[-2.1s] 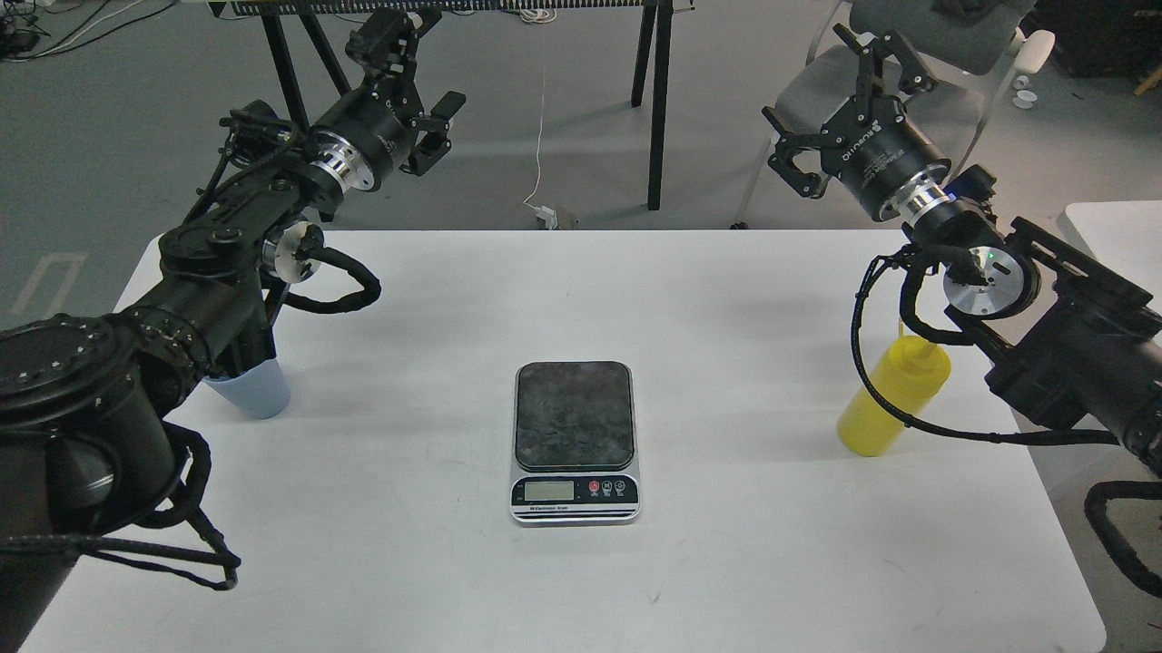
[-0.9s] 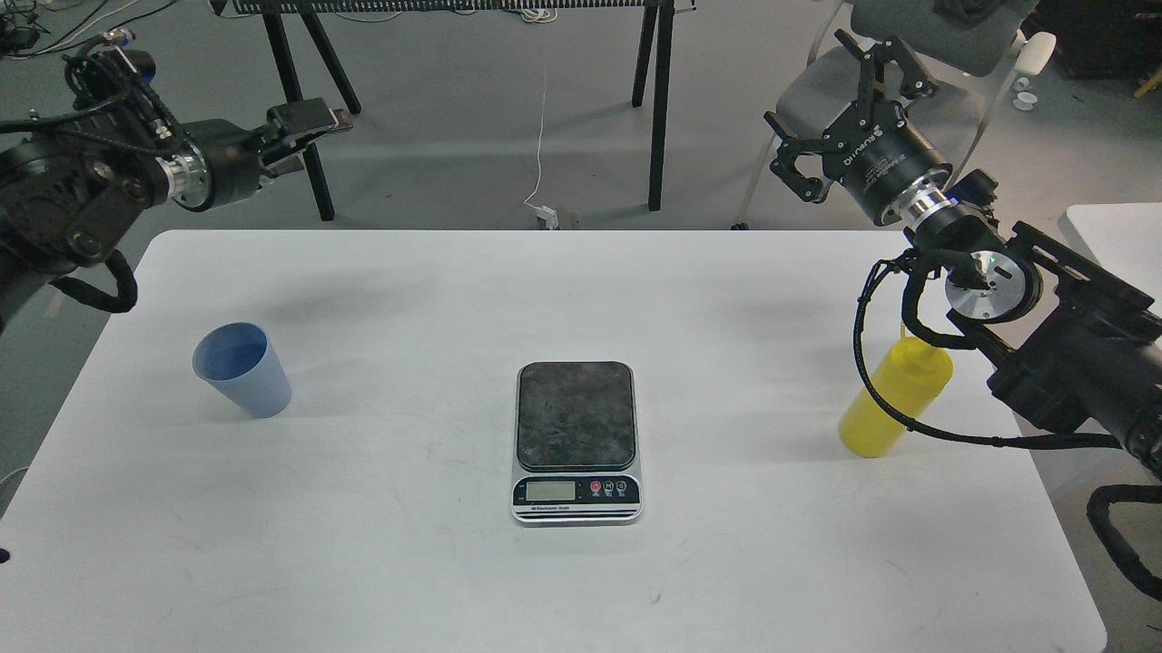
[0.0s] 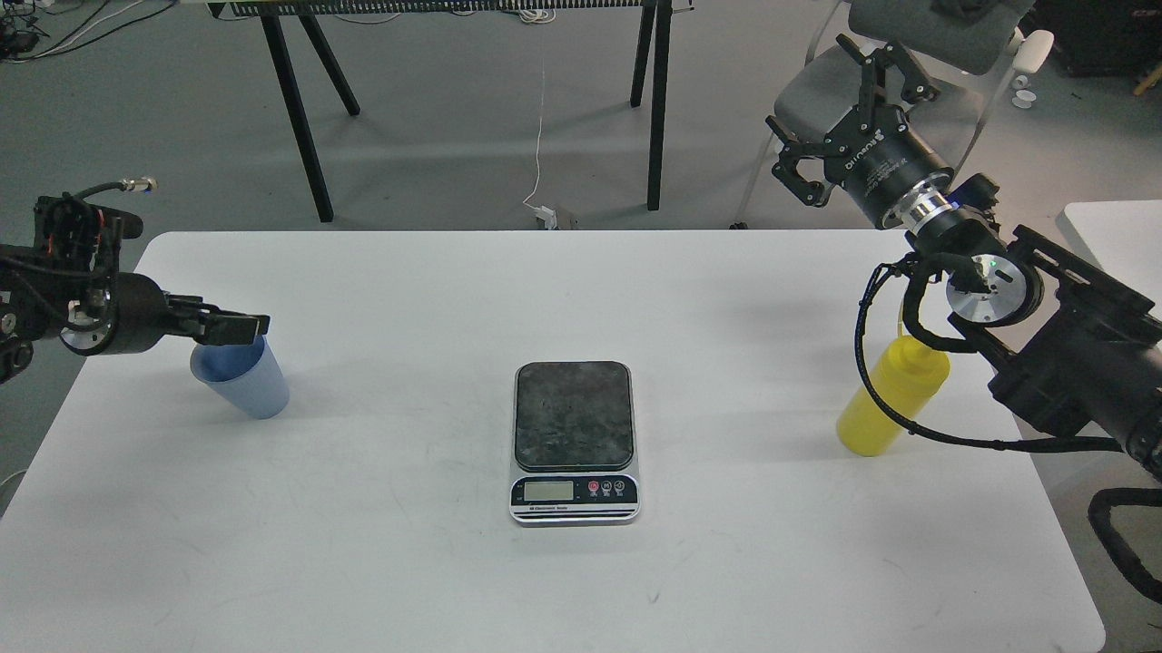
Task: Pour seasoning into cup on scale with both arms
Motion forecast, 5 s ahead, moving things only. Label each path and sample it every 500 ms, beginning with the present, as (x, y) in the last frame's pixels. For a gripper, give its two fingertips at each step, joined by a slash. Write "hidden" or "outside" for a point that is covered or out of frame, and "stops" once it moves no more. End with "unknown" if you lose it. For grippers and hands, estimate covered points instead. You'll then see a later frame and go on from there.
blue plastic cup: (241, 370) (241, 370) (241, 370) (248, 368) (351, 335) (454, 302) (555, 325) (580, 359) (572, 373) (586, 374) (586, 370)
robot's left gripper: (264, 324)/(202, 306) (239, 348)/(174, 331) (224, 353)/(200, 347) (201, 354)/(198, 353) (229, 329)/(228, 329) (392, 258)/(390, 257) (562, 299)/(561, 297) (572, 333)/(569, 331) (564, 347)/(558, 340) (585, 346)/(568, 329) (576, 138)/(540, 136)

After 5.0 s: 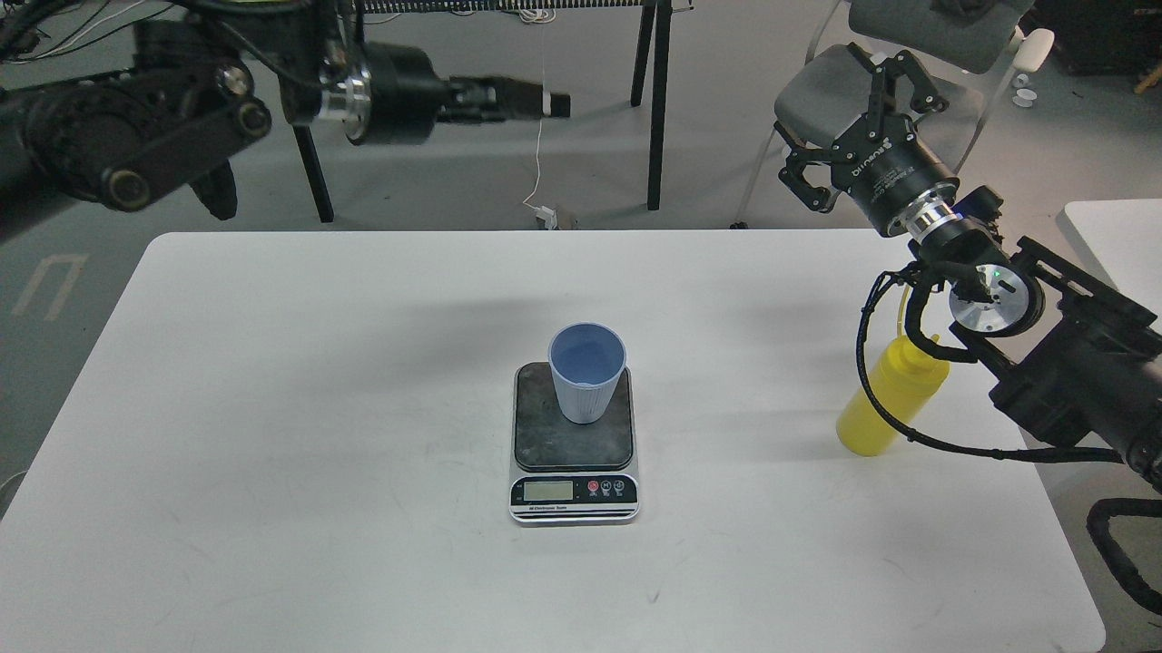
yellow squeeze bottle: (893, 394) (893, 394) (893, 394) (893, 394) (891, 393) (879, 389) (874, 380) (866, 350) (709, 192) (629, 164) (594, 177)
robot's left gripper: (574, 127)/(537, 126) outside/(255, 50) (204, 31)/(250, 95) (203, 34)/(250, 99) (212, 44)/(257, 109) (212, 48)/(256, 113) (208, 46)/(252, 112) (208, 46)/(252, 111) (215, 40)/(259, 106) (217, 43)/(261, 108) (231, 45)/(275, 111)
robot's right gripper: (850, 48)/(781, 118) outside/(945, 49) outside (1102, 420)/(1017, 448) (949, 408)/(875, 435) (906, 358)/(841, 383) (895, 351)/(858, 367) (885, 318)/(874, 324) (672, 190)/(673, 200) (596, 210)/(604, 211) (575, 238)/(584, 233)

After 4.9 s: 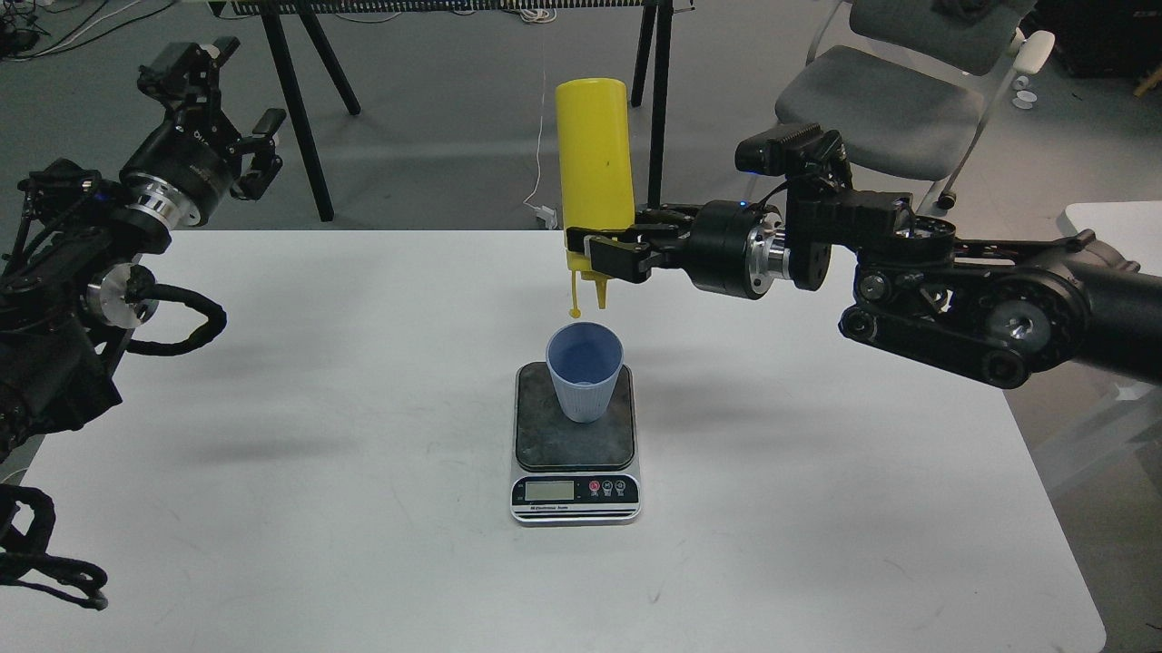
yellow squeeze bottle: (596, 178) (585, 176) (583, 163) (676, 85) (870, 168) (902, 257) (895, 321) (872, 350) (860, 365) stops
robot's left gripper: (230, 44)/(274, 110) (230, 44)/(274, 111) (231, 43)/(275, 109) (234, 43)/(278, 110) (250, 40)/(294, 107) (248, 45)/(292, 112) (251, 43)/(295, 111) (261, 53)/(302, 121) (271, 50)/(312, 117) stops
robot's right gripper: (579, 234)/(587, 230) (575, 236)/(583, 230) (568, 234)/(576, 228) (657, 63)/(657, 77) (882, 125)/(868, 134) (941, 229)/(926, 232) (914, 299)/(899, 302) (896, 319)/(875, 324) (905, 335)/(845, 349) (913, 344)/(833, 364) (1011, 362)/(929, 398)

